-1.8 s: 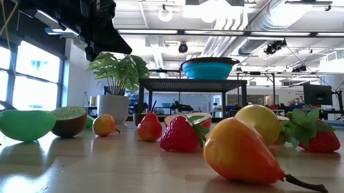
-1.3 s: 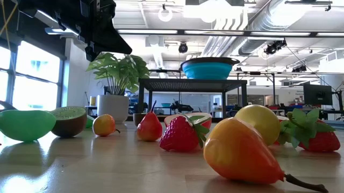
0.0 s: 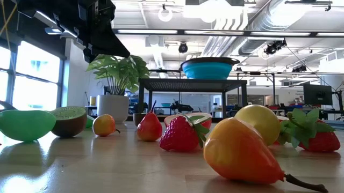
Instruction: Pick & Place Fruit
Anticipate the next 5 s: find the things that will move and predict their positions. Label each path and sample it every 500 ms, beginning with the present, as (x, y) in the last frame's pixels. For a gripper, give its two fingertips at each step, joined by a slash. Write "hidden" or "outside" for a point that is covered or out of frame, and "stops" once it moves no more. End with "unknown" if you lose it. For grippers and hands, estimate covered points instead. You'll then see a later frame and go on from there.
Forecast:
black knife: hidden hidden hidden (300, 30) (271, 42) (239, 32) (208, 22) (184, 19) (173, 30) (175, 47) (177, 62)
robot's left gripper: (130, 55)/(130, 55) (130, 55)/(130, 55) (130, 55)/(130, 55) (129, 56)/(129, 56) (129, 56)/(129, 56) (129, 56)/(129, 56) (122, 26)/(122, 26) (106, 23)/(106, 23) (101, 27)/(101, 27) stops
robot's right gripper: outside outside outside (293, 30)/(289, 34) (240, 35)/(239, 39) (218, 38)/(217, 41) (185, 17)/(186, 20) (173, 14)/(175, 16) (164, 27)/(167, 28) (172, 50)/(174, 50) (170, 59)/(172, 60)

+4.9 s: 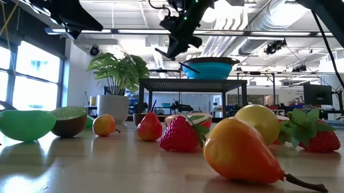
black knife: (177, 61) (180, 66) (178, 70) (177, 75) hidden hidden hidden hidden hidden hidden hidden
robot's right gripper: (170, 57)/(172, 58) (173, 63)/(175, 63) (171, 68)/(172, 68) (173, 75)/(173, 75) (168, 73)/(171, 73) (167, 49)/(168, 49) (169, 32)/(169, 32) (188, 9)/(188, 9) (205, 5)/(205, 5) (206, 14)/(206, 14) (198, 28)/(198, 28)

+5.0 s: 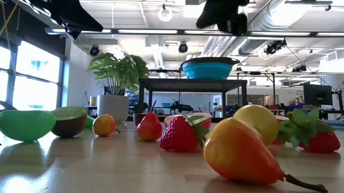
robot's left gripper: (103, 29)/(103, 29) (103, 29)/(103, 29) (103, 29)/(103, 29) (103, 29)/(103, 29) (101, 33)/(101, 33) stops
robot's right gripper: (198, 28)/(198, 28) (191, 60)/(191, 60) (177, 42)/(177, 42) (181, 53)/(186, 61) (186, 62)/(195, 74) (192, 68)/(200, 77) (183, 51)/(187, 55) (189, 90)/(193, 92) (188, 105)/(203, 110) (187, 125)/(203, 128) (187, 126)/(199, 128)

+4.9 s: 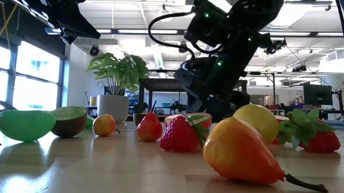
small red fruit: hidden hidden hidden (184, 95) (180, 49) (190, 6) (195, 11) (198, 55) hidden hidden hidden
robot's right gripper: (187, 126)/(200, 128) (190, 126)/(197, 128) (190, 126)/(197, 128) (186, 115)/(193, 117) (167, 45)/(173, 52) (185, 2)/(189, 9) (189, 2)/(193, 6) (197, 56)/(201, 57) (203, 69)/(208, 70) (201, 68)/(209, 70) (198, 43)/(204, 46)

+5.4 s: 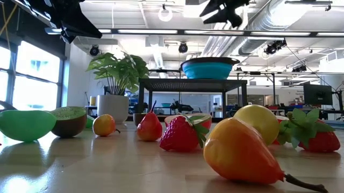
robot's left gripper: (102, 35)/(102, 35) (102, 35)/(102, 35) (108, 24)/(108, 24) (107, 24)/(107, 24) (107, 24)/(107, 24) (111, 31)/(111, 31) (105, 36)/(105, 36) (103, 38)/(103, 38) (88, 64)/(90, 56) (85, 68)/(87, 57) (80, 74)/(83, 65)
robot's right gripper: (199, 16)/(203, 22) outside/(207, 2) outside outside outside outside outside outside stops

